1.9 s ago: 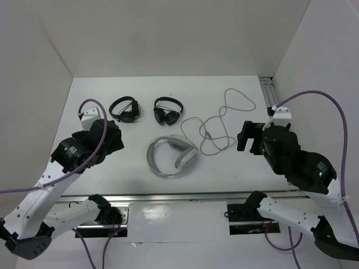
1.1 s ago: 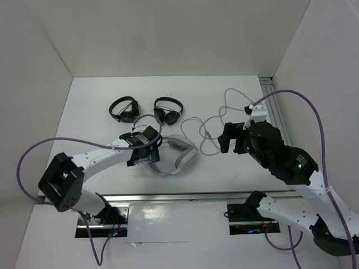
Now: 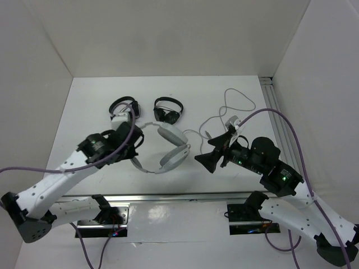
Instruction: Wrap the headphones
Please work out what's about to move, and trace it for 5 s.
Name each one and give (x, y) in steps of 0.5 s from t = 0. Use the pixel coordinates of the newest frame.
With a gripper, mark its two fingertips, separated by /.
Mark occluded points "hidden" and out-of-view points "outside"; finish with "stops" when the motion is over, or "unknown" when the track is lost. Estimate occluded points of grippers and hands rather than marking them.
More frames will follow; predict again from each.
white headphones with grey cable: (160, 147) (143, 135) (138, 129) (135, 125) (140, 137) (165, 163) (172, 177) (169, 179) (166, 176) (169, 145) (172, 107)
robot's left gripper: (131, 151)/(131, 151) (109, 134)/(109, 134) (105, 128)/(105, 128) (102, 126)/(102, 126) (108, 136)/(108, 136) (139, 145)/(139, 145) (154, 155)/(154, 156) (150, 156)/(150, 156) (149, 152)/(149, 152) (145, 133)/(145, 133) (136, 95)/(136, 95)
robot's right gripper: (194, 155)/(207, 141) (177, 148)/(188, 131) (169, 144)/(176, 131) (173, 136)/(173, 136) (198, 117)/(198, 117) (184, 136)/(184, 136) (181, 140)/(182, 140) (181, 139)/(181, 139) (177, 134)/(178, 133) (163, 144)/(168, 135) (157, 153)/(157, 152)

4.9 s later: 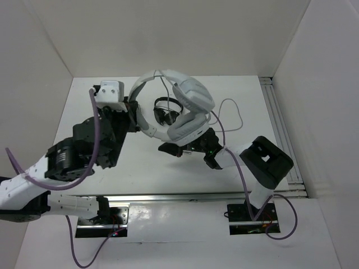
white headphones with grey cable: (172, 108) (170, 102) (165, 115) (165, 142) (170, 145) (175, 154) (177, 162) (173, 152) (173, 141) (178, 136) (186, 114)
robot's left gripper: (134, 101)/(134, 101) (128, 72)/(128, 72) (132, 111)/(132, 111) (138, 138)/(138, 138) (148, 145)/(148, 145) (149, 142)/(149, 142) (154, 150)/(154, 150) (145, 136)/(145, 136) (143, 123)/(143, 123) (148, 126)/(149, 126) (155, 113)/(156, 113)
robot's right gripper: (158, 149)/(158, 148) (158, 170)/(158, 170) (161, 156)/(161, 156) (188, 128)/(188, 128) (199, 111)/(200, 111) (211, 98)/(211, 97) (199, 100)/(199, 100) (179, 101)/(179, 101) (173, 102)/(173, 102) (184, 97)/(184, 97) (160, 115)/(162, 113)

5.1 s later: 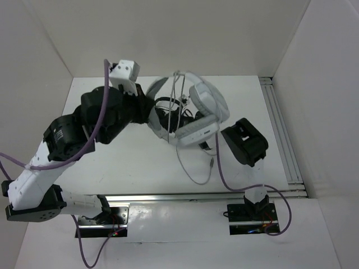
white headphones with grey cable: (187, 109) (160, 66) (153, 100) (150, 100) (148, 118) (166, 142) (177, 141) (174, 142) (182, 122) (181, 82) (160, 90)
robot's left gripper: (153, 100)/(153, 100) (131, 69)/(131, 69) (128, 105)/(128, 105) (123, 104)/(123, 104) (122, 118)/(122, 118) (141, 138)/(141, 138) (153, 136)/(153, 137) (147, 130)/(147, 130) (149, 109)/(149, 109) (147, 78)/(147, 78) (127, 89)/(127, 89)
robot's right gripper: (156, 125)/(158, 123) (160, 159)/(160, 159) (151, 162)/(151, 162) (137, 187)/(137, 187) (149, 166)/(149, 166) (192, 109)/(192, 109) (205, 94)/(205, 94) (186, 100)/(186, 100) (157, 116)/(158, 114) (147, 147)/(147, 147) (137, 180)/(137, 180)

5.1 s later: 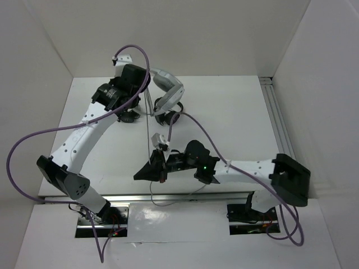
white headphones with grey cable: (157, 92) (150, 117) (162, 136) (162, 153) (160, 142) (165, 124) (178, 95) (169, 72) (155, 93) (155, 146) (159, 157)
robot's left gripper: (125, 94)/(126, 94) (120, 117)/(120, 117) (138, 132)/(138, 132) (137, 142)/(137, 142) (129, 128)/(129, 128) (130, 116)/(130, 116) (148, 84)/(148, 84) (132, 61)/(132, 61) (126, 98)/(127, 98) (132, 140)/(132, 140) (136, 152)/(136, 152)
robot's right gripper: (134, 178)/(134, 178) (159, 136)/(159, 136) (188, 99)/(188, 99) (195, 77)/(195, 77) (191, 86)/(191, 86) (153, 132)/(153, 132) (139, 154)/(139, 154) (131, 184)/(131, 184) (135, 196)/(135, 196) (160, 161)/(160, 161) (163, 147)/(163, 147)

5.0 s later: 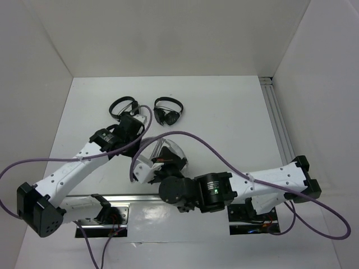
white headphones with grey cable: (159, 157) (158, 115) (147, 113) (151, 133) (163, 162) (164, 168) (158, 165) (171, 159) (178, 157) (175, 152) (171, 149)
robot's left gripper: (136, 152)/(136, 152) (133, 122)/(133, 122) (121, 122)/(121, 122) (125, 130)/(125, 130) (141, 157)/(141, 157) (144, 155)/(144, 155) (134, 144)/(134, 144) (146, 129)/(146, 129) (156, 127)/(156, 128) (152, 129)/(152, 129) (144, 127)/(144, 127)
robot's right gripper: (163, 147)/(163, 147) (143, 169)/(143, 169) (142, 169)/(142, 169) (145, 167)/(145, 167) (172, 117)/(172, 117) (188, 100)/(188, 100) (179, 113)/(179, 113) (161, 144)/(161, 144) (164, 147)/(164, 146) (164, 153)/(166, 147) (161, 157)/(166, 145)

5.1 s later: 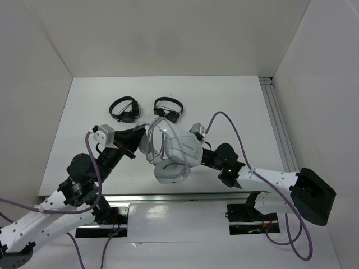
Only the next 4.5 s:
white headphones with grey cable: (169, 149) (165, 146) (157, 143) (152, 144) (151, 148) (154, 159) (160, 153) (167, 144) (172, 138) (175, 140)
robot's left gripper: (143, 127)/(144, 127) (139, 127)/(139, 127) (128, 127)/(128, 127) (121, 132)/(121, 132) (123, 139)/(123, 139) (127, 152)/(127, 152) (137, 152)/(137, 152) (152, 135)/(152, 135) (148, 143)/(154, 142) (141, 145)/(159, 144)
robot's right gripper: (160, 159)/(166, 144) (163, 167)/(171, 151) (171, 166)/(182, 153) (182, 160)/(195, 148) (186, 159)/(200, 148) (199, 146)/(217, 139) (199, 141)/(219, 135) (190, 147)/(208, 138) stops

